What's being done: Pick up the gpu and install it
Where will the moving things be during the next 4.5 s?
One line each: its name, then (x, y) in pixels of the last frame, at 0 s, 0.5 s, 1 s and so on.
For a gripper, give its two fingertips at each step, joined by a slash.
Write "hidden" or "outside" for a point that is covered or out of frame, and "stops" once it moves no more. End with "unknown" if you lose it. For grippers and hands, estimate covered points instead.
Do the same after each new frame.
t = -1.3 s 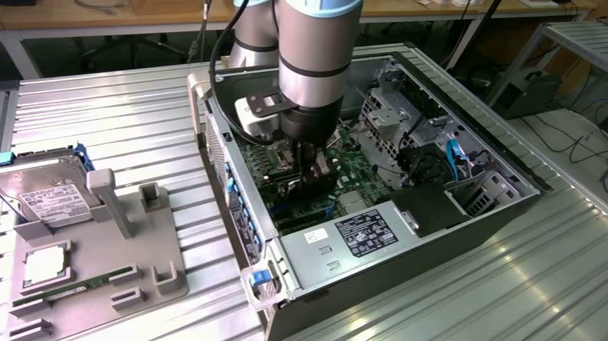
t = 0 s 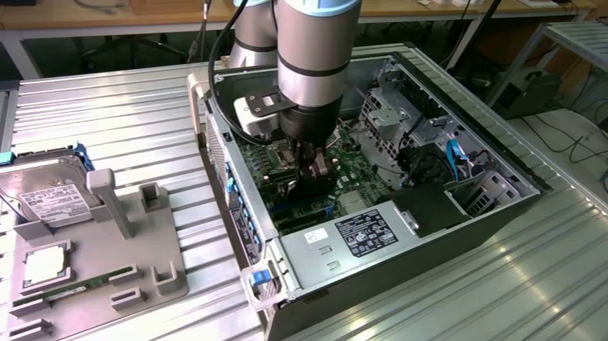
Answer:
gripper: (303, 177)/(303, 177) (303, 177)/(303, 177) (303, 177)/(303, 177) (303, 177)/(303, 177) (296, 179)/(296, 179) (294, 178)/(294, 178) (292, 177)/(292, 177) (290, 178)/(290, 178) stops

